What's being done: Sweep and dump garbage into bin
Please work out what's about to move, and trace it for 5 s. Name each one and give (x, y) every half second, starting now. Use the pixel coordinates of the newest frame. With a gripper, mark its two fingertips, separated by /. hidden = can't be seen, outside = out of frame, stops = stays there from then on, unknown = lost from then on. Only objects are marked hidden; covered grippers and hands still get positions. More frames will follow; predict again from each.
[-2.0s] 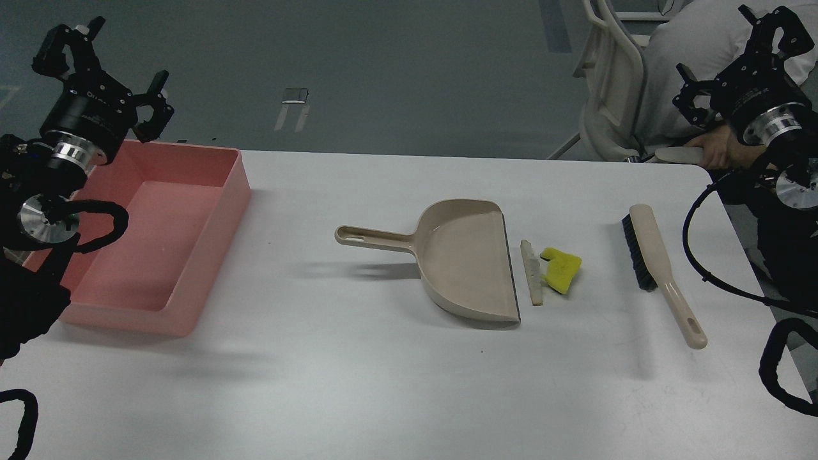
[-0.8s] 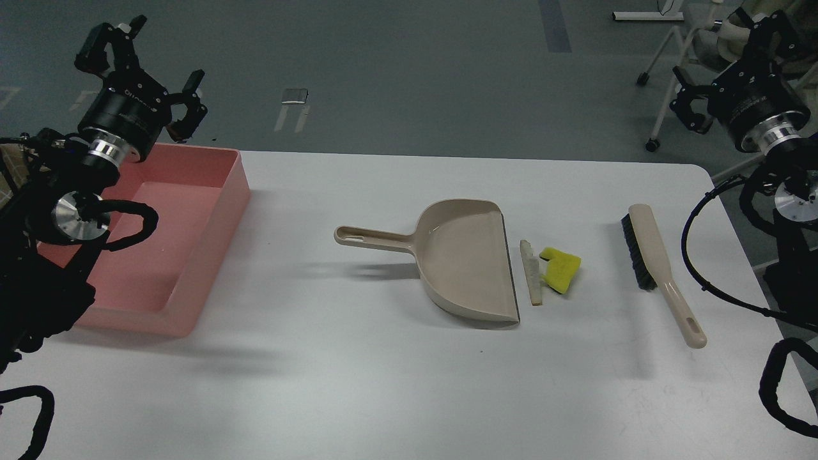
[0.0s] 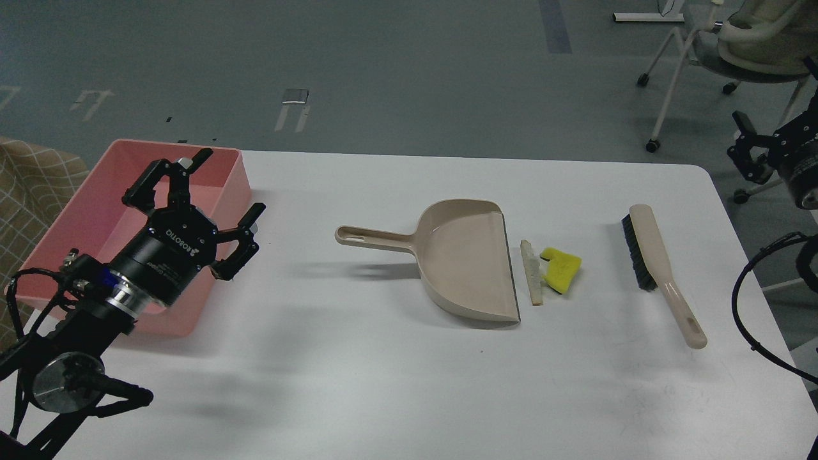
beige dustpan: (450, 256) (450, 256) (450, 256) (450, 256) (450, 256) (450, 253) (459, 224) (448, 230) (448, 238) (448, 245) (445, 247)
robot's left gripper: (207, 149)/(256, 199) (309, 226)/(335, 272) (327, 226)/(339, 265) (342, 225)/(348, 259) (350, 220)/(355, 253) (355, 219)/(358, 235) (356, 217)/(357, 222) (331, 200)/(331, 205) (331, 208)/(331, 211) (349, 222)/(349, 223) (347, 225)/(346, 227)
robot's right gripper: (809, 54)/(741, 104) (809, 82)/(742, 129) outside/(752, 131) outside/(756, 127) outside/(758, 132) outside/(759, 133) outside/(758, 133) outside (770, 208)/outside (675, 274)/(708, 287) (659, 292)/(674, 296)

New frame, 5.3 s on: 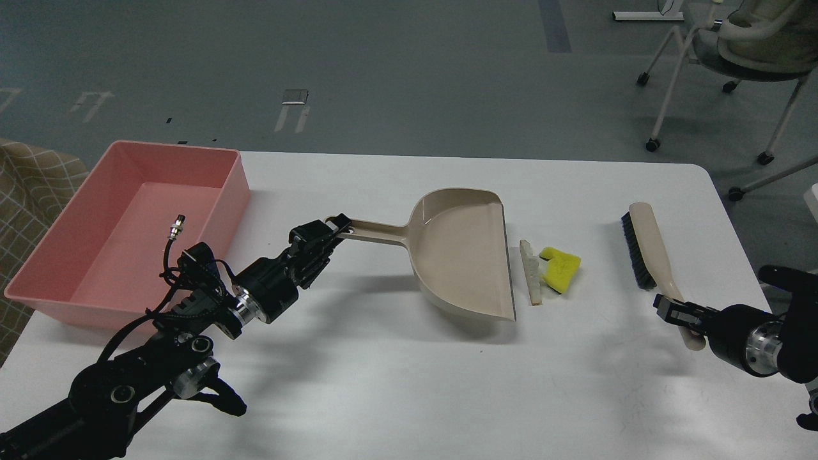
beige dustpan: (444, 248) (441, 258) (437, 267) (435, 264) (440, 242) (425, 186) (344, 139) (194, 120) (86, 136) (71, 159) (85, 147)
beige hand brush with black bristles: (658, 268) (625, 274) (593, 294) (523, 282) (539, 228) (632, 243) (677, 269) (694, 272) (695, 262) (691, 256) (689, 255)
yellow sponge piece: (560, 270) (560, 270) (547, 278) (480, 273) (467, 253) (455, 199) (374, 157) (231, 137) (149, 160) (169, 207) (183, 210)
triangular bread slice: (532, 272) (532, 272) (520, 276) (458, 267) (431, 244) (415, 192) (338, 149) (193, 133) (106, 157) (128, 194) (150, 223)
robot's left gripper: (345, 224)/(345, 226) (349, 230)/(349, 232) (341, 237)/(341, 239) (342, 234)/(342, 236) (340, 218)/(340, 220) (306, 170)/(307, 172) (252, 150)/(254, 153) (64, 164)/(68, 167) outside outside outside
robot's right gripper: (660, 303)/(660, 303) (640, 299)/(640, 299) (603, 342)/(603, 342) (515, 326)/(515, 326) (553, 273)/(553, 273) (649, 282)/(649, 282) (689, 322)/(689, 322) (694, 311)/(694, 311) (692, 296)/(692, 296) (687, 292)/(687, 292) (682, 297)/(682, 297)

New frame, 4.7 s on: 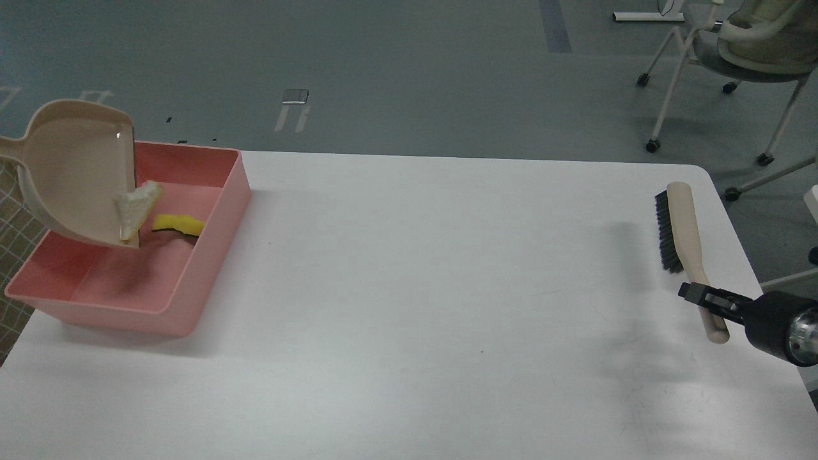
beige dustpan: (64, 169) (111, 128) (172, 83) (321, 106) (436, 234) (438, 245) (437, 252) stops
beige hand brush with black bristles: (689, 254) (688, 257) (687, 260) (705, 245) (709, 248) (698, 263) (691, 272) (691, 278) (690, 283) (684, 287) (681, 290)
yellow sponge piece: (178, 226) (182, 208) (182, 202) stops
triangular bread slice: (137, 210) (151, 225) (154, 230) stops
robot's left gripper: outside outside outside (210, 103)/(211, 107) (339, 202)/(339, 205) (343, 216)/(342, 228) (340, 209)/(336, 240) (316, 206)/(312, 239) (299, 199)/(297, 234) (291, 196)/(289, 231) (281, 179)/(283, 216)
robot's right gripper: (685, 293)/(685, 293) (681, 297)/(681, 297) (683, 299)/(683, 299) (701, 284)/(701, 284) (705, 285)/(705, 285) (692, 297)/(692, 297) (689, 308)/(689, 308) (688, 314)/(688, 314) (683, 317)/(693, 322) (681, 314)/(697, 323) (689, 285)/(726, 307)

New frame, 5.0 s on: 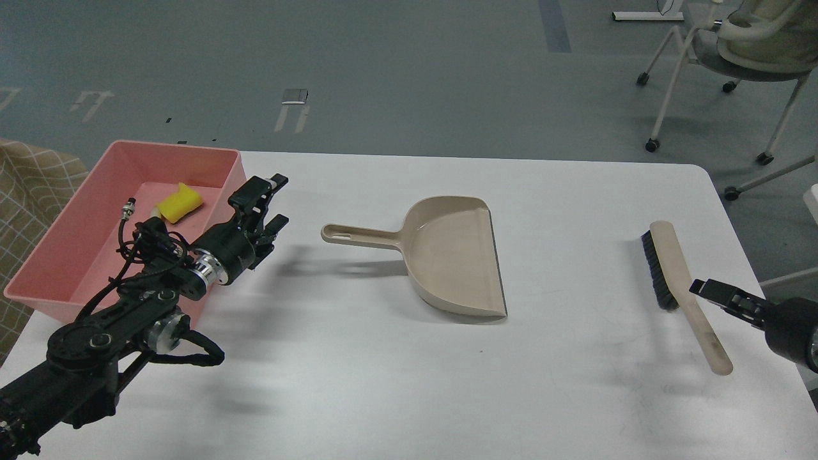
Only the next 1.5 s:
robot's left gripper: (276, 174)/(279, 212) (218, 117)/(236, 161) (175, 68)/(211, 115) (186, 66)/(231, 110)
robot's right gripper: (695, 277)/(736, 302) (732, 147)/(740, 191) (669, 61)/(631, 115) (676, 38)/(623, 90)

